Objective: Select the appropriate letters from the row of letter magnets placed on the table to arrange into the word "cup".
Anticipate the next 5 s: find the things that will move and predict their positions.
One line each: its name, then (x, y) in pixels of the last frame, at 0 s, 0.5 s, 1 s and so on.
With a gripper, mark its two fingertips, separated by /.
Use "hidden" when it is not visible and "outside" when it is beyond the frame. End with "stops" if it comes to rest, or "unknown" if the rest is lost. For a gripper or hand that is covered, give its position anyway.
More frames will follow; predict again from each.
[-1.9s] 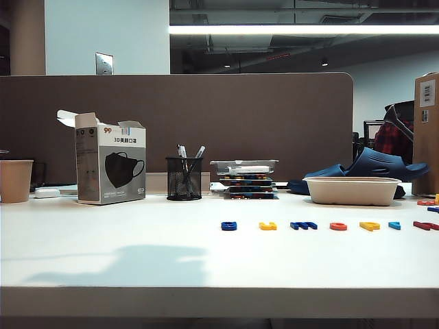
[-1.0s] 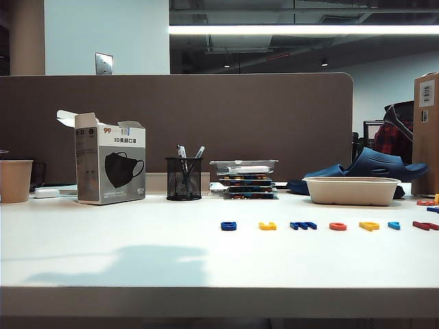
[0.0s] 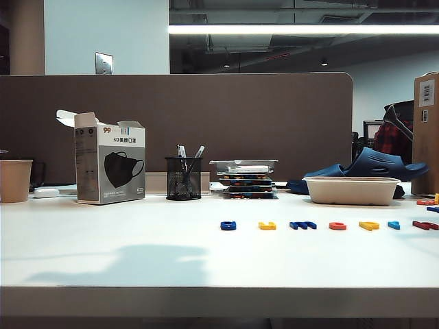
robot's right gripper: outside (356, 33)/(356, 33) (329, 97)/(349, 101) (331, 144)/(356, 146) (326, 177)/(353, 179) (324, 199)/(352, 201) (321, 214)/(348, 216) (323, 223)/(351, 224) (321, 222)/(348, 223) (323, 225)/(350, 226) (323, 226)/(349, 227)

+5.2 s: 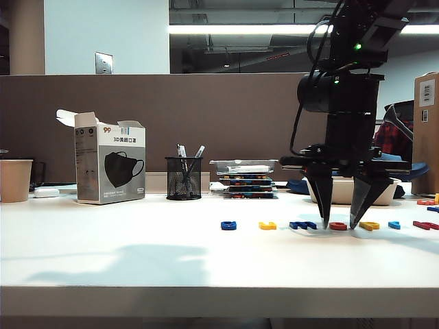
red letter c magnet: (338, 226) (338, 226) (338, 226) (339, 221) (338, 189) (334, 140) (275, 181) (275, 238) (276, 249) (279, 249) (282, 249)
robot's right gripper: (324, 226)/(349, 227) (326, 225)/(345, 226) (328, 226)/(342, 226) (329, 226)/(343, 226) (329, 187)/(343, 188) (323, 138)/(338, 140) (264, 174)/(281, 177) (266, 247)/(283, 248) (265, 247)/(283, 248) (258, 246)/(288, 248) (245, 244)/(293, 248)

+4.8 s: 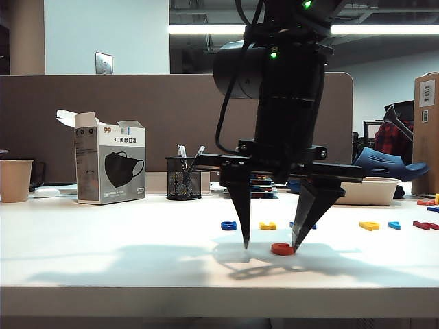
robot's right gripper: (249, 244)/(294, 248) (242, 244)/(291, 249) (243, 245)/(293, 251) (255, 237)/(313, 242) (243, 162)/(294, 166) (238, 133)/(285, 141) (242, 157)/(287, 165) (240, 190)/(285, 196) (238, 199)/(283, 204) (237, 208)/(282, 213) (243, 211)/(277, 215)

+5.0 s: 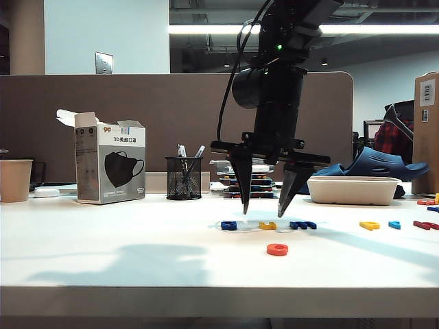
yellow letter u magnet: (268, 226) (268, 226) (268, 226) (268, 226) (268, 226) (268, 226) (268, 226) (267, 226) (266, 226) (267, 226) (266, 198)
robot's right gripper: (243, 211)/(276, 215) (243, 211)/(276, 215) (245, 211)/(277, 214) (248, 223)/(282, 225) (248, 223)/(281, 226) (251, 224)/(280, 226) (252, 224)/(277, 226) (256, 225)/(270, 226) (256, 224)/(271, 226) (257, 224)/(271, 225) (255, 195)/(269, 197)

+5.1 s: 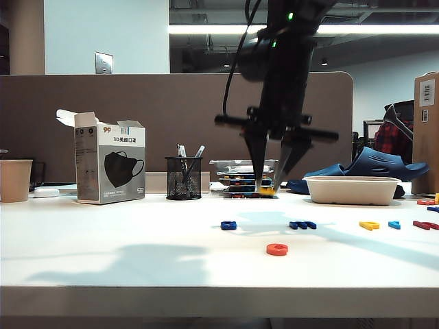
yellow letter u magnet: (266, 191) (291, 149) (316, 141) (329, 172) (331, 214) (329, 230) (325, 229) (323, 241) (326, 249) stops
robot's right gripper: (256, 188)/(271, 190) (282, 143)/(297, 144) (299, 130)/(314, 131) (323, 171)/(341, 172) (323, 215)/(342, 216) (317, 226)/(336, 228) (312, 223)/(331, 225) (310, 234)/(329, 236) (314, 246)/(334, 248) (305, 245)/(335, 249) (300, 241)/(337, 246)

